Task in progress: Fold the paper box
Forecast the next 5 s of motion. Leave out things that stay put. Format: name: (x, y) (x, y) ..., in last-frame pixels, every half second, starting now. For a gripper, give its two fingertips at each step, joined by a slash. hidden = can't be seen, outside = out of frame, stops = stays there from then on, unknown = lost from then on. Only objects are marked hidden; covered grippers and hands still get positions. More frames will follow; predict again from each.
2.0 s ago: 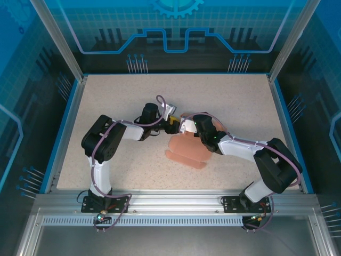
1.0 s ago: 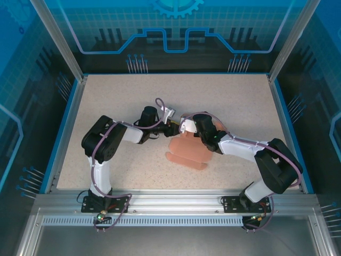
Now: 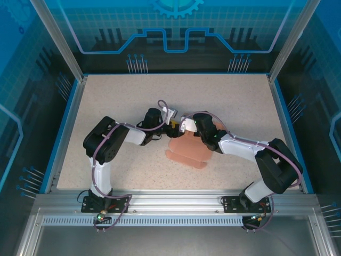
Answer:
robot's left gripper: (179, 125)/(186, 129) (180, 124)/(187, 128) (168, 125)/(176, 129) (159, 121)/(165, 123) (163, 118)/(169, 119) (167, 122)/(173, 125) (170, 124)/(175, 128) (174, 125)/(179, 129) (176, 123)/(182, 127) (177, 121)/(183, 124) (179, 121)/(183, 122)

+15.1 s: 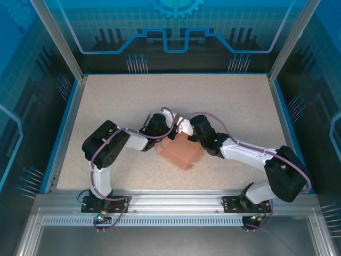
robot's right gripper: (191, 125)/(193, 121) (187, 122)/(193, 114) (186, 110)/(192, 107) (181, 117)/(184, 115) (180, 119)/(183, 118) (180, 119)/(183, 118) (181, 119)/(184, 119) (182, 118)/(185, 117) (191, 114)/(196, 113) (196, 123)/(205, 120) (194, 135)/(204, 133)

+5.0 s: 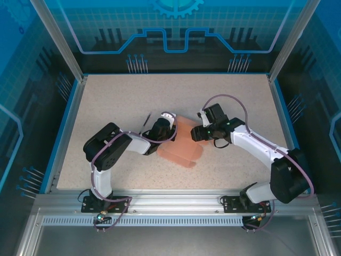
robot's right gripper: (194, 135)/(204, 133) (190, 132)/(199, 131) (199, 144)/(210, 143) (196, 143)/(206, 143) (193, 139)/(203, 138) (189, 140)/(196, 139) (192, 141)/(201, 138) (211, 126)/(220, 124) (221, 134)/(227, 134) (208, 135)/(213, 135) (200, 134)/(205, 133)

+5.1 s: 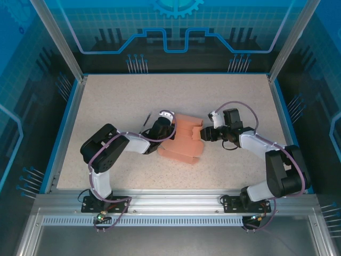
robot's left gripper: (172, 124)/(172, 124) (172, 124)/(173, 124) (172, 124)/(173, 124) (174, 125)/(174, 125) (174, 124)/(175, 124) (174, 124)/(175, 124) (173, 125)/(174, 126) (172, 125)/(172, 126) (167, 134)/(168, 134) (170, 133)/(171, 134) (172, 131)/(174, 133)
robot's right gripper: (200, 134)/(205, 132) (196, 131)/(202, 130) (199, 128)/(203, 127) (204, 126)/(208, 125) (206, 124)/(209, 123) (200, 125)/(208, 124) (194, 122)/(206, 119) (200, 114)/(211, 113) (203, 121)/(215, 120) (209, 124)/(221, 124) (210, 125)/(222, 126)

